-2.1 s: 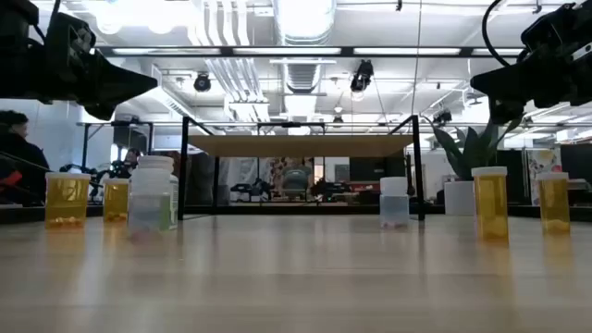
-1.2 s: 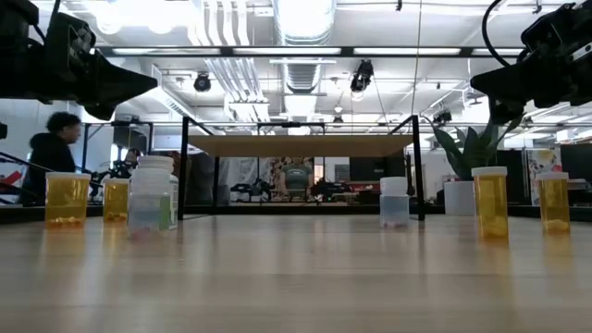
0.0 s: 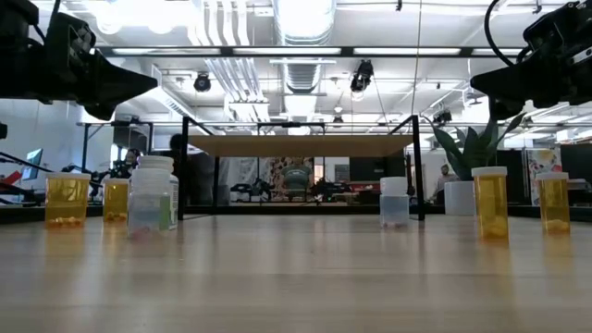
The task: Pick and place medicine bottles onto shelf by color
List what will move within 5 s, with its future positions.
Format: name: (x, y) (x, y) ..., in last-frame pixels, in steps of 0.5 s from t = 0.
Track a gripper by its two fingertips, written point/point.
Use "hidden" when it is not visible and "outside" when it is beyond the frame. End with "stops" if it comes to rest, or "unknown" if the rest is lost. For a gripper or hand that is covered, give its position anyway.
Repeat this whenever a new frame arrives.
white medicine bottle: (156, 193) (156, 193) (156, 193) (156, 193) (157, 193) (157, 193) (142, 206) (132, 214) (132, 214) (123, 214) (160, 180)
robot's left gripper: (157, 94)/(157, 94) (157, 93)/(157, 93) (160, 81)/(160, 81) (194, 83)/(190, 78) (170, 109)/(158, 98) (163, 156)/(153, 154) (167, 151)/(158, 149) (105, 176)/(133, 169) (105, 199)/(153, 192) (109, 222)/(155, 220) (135, 215)/(166, 211)
robot's right gripper: (468, 109)/(468, 109) (465, 88)/(465, 88) (454, 93)/(454, 93) (451, 91)/(451, 91) (451, 93)/(451, 93) (451, 93)/(451, 93) (451, 93)/(451, 93) (451, 96)/(451, 96) (451, 96)/(451, 96) (452, 100)/(452, 100) (452, 103)/(452, 103)

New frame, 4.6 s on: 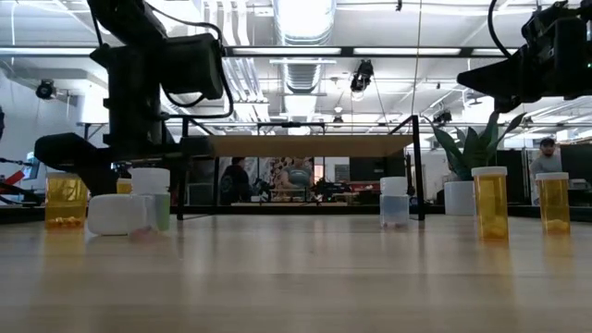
white medicine bottle: (121, 214) (170, 172) (219, 130) (248, 114) (247, 129) stops
robot's left gripper: (115, 224)/(157, 221) (155, 201)/(185, 195) (254, 70)/(272, 67) (240, 116)/(256, 118) (238, 120)/(257, 123) (232, 107)/(260, 111) (223, 42)/(249, 37) (118, 60)/(155, 30) outside outside outside

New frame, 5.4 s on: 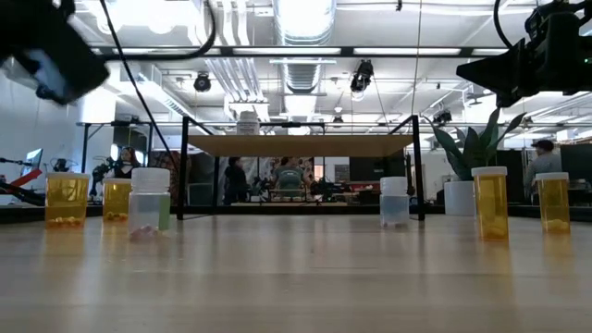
white bottle with blue label: (26, 57) (150, 17) (217, 88) (230, 114) (235, 122) (238, 122) stops
robot's left gripper: outside (145, 29)/(144, 10) (216, 86)/(211, 85) (229, 117)/(220, 117) (233, 118)/(224, 119) (239, 111)/(230, 113) (229, 79)/(227, 80) (228, 66)/(234, 59) (234, 64)/(240, 43) (237, 93)/(239, 86) (232, 103)/(231, 100)
robot's right gripper: (450, 94)/(450, 94) (450, 93)/(450, 93) (450, 94)/(450, 94) (449, 95)/(449, 95) (449, 95)/(449, 95) (449, 95)/(449, 95) (449, 96)/(449, 96) (443, 86)/(443, 86) (433, 84)/(433, 84) outside/(589, 89) outside

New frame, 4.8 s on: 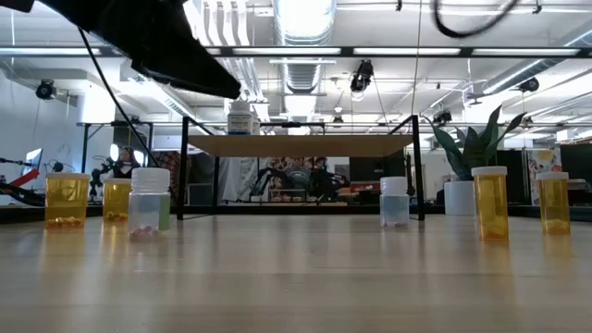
white bottle with blue label: hidden hidden hidden hidden hidden (583, 63) (364, 39) (232, 69) (222, 99) (226, 108) (232, 113)
robot's left gripper: (236, 95)/(236, 90) (232, 103)/(231, 99) (231, 103)/(229, 98) (230, 105)/(228, 99) (230, 106)/(226, 100) (220, 87)/(216, 80) (170, 70)/(168, 65) (161, 81)/(158, 78) stops
robot's right gripper: outside outside outside outside outside outside (283, 32)/(300, 54) (211, 68)/(233, 77) (215, 98)/(237, 104) (216, 111)/(239, 119) (208, 107)/(242, 116)

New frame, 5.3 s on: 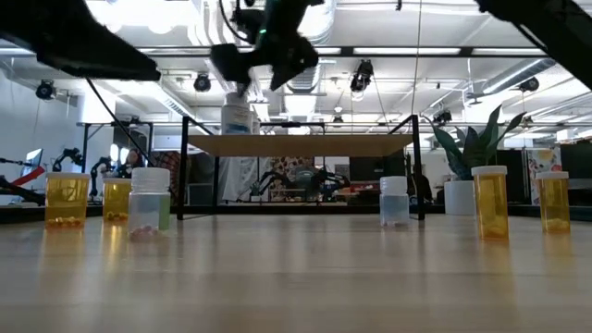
robot's left gripper: (160, 73)/(156, 65) (176, 39)/(188, 27) (192, 79)/(201, 77) (221, 98)/(221, 98) (222, 115)/(222, 115) (214, 97)/(214, 97) (222, 93)/(222, 93) (221, 125)/(221, 125) (209, 111)/(209, 111) (106, 87)/(106, 87) outside
robot's right gripper: (241, 100)/(270, 95) (259, 103)/(265, 104) (271, 122)/(273, 122) (257, 126)/(258, 126) (252, 124)/(252, 124) (248, 127)/(248, 127) (252, 131)/(252, 131) (248, 131)/(249, 131) (270, 125)/(270, 125) (286, 134)/(286, 134) (275, 125)/(276, 125)

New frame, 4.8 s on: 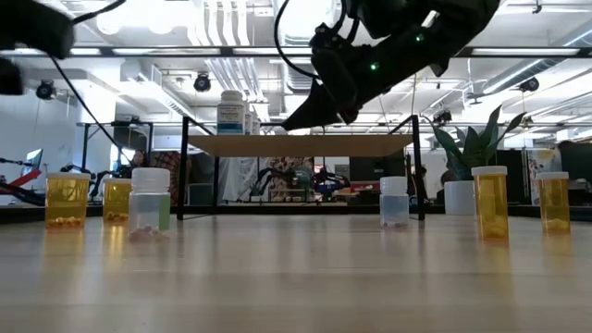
amber pill bottle: hidden hidden hidden hidden hidden (18, 106) (151, 154) (284, 201) stops
robot's left gripper: outside outside outside outside outside (27, 114)/(1, 98) (249, 137)/(246, 130) (277, 194)/(276, 198) (285, 194)/(287, 198) (272, 168)/(270, 165) (203, 123)/(205, 111)
robot's right gripper: (280, 130)/(280, 130) (275, 125)/(275, 125) (274, 123)/(274, 123) (273, 122)/(273, 122) (274, 124)/(274, 124) (314, 111)/(314, 111) (367, 144)/(367, 144) (388, 147)/(388, 147) (388, 147)/(388, 147) (385, 142)/(384, 142) (326, 92)/(322, 101)

